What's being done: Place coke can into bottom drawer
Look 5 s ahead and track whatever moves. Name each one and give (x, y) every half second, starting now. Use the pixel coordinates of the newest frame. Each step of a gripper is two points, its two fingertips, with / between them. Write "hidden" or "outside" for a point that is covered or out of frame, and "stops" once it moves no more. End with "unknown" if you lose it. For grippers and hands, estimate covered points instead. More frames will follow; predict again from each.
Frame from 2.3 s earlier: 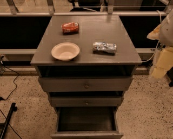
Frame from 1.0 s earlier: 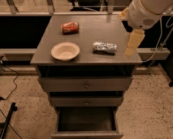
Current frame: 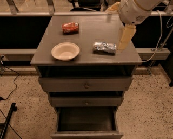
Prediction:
robot gripper: (106, 11)/(119, 52) (100, 9)/(114, 47) (95, 6)/(111, 41) (95, 5)/(111, 40) (92, 3)/(110, 36) (88, 1)/(102, 31) (84, 0)/(96, 30) (80, 0)/(91, 29) (75, 0)/(85, 30) (71, 4)/(79, 30) (70, 14)/(75, 30)

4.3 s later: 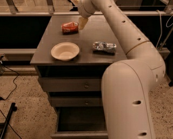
red coke can: (70, 28) (70, 28) (70, 28) (70, 28) (70, 28) (70, 28) (69, 28) (70, 23) (74, 10) hidden hidden
robot gripper: (72, 0)/(81, 30) (71, 11)/(76, 30) (71, 17)/(75, 32) (71, 20)/(76, 34) (71, 21)/(75, 34) (70, 21)/(75, 34) (70, 21)/(75, 34) (72, 18)/(76, 29) (77, 7)/(81, 16) outside outside

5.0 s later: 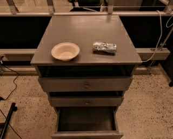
red coke can: hidden hidden hidden (79, 43) (79, 43) (80, 38) (81, 44) (84, 61) (92, 90) (94, 101) (93, 104)
white bowl: (65, 52) (65, 52) (64, 52) (61, 53) (60, 53) (59, 54) stops
robot gripper: outside outside outside (84, 37)/(82, 52) (84, 37)/(82, 52) (86, 30)/(84, 47) (87, 36)/(85, 54) (89, 53)/(89, 71) (97, 82)/(97, 98) (98, 94)/(98, 109) (97, 98)/(97, 112)

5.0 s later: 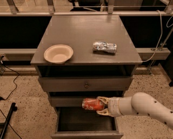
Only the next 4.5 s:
red coke can: (93, 104) (92, 107) (94, 110) (96, 114) (98, 118) (97, 120) (97, 121) (97, 121) (98, 125) (98, 128)
robot gripper: (97, 98)/(97, 112) (96, 101)/(96, 114) (97, 105)/(96, 116) (99, 109)/(98, 120) (101, 114)/(100, 125) (101, 115)/(100, 126) (101, 116)/(99, 127) (100, 116)/(99, 126) (101, 115)/(99, 130) (102, 112)/(100, 133)

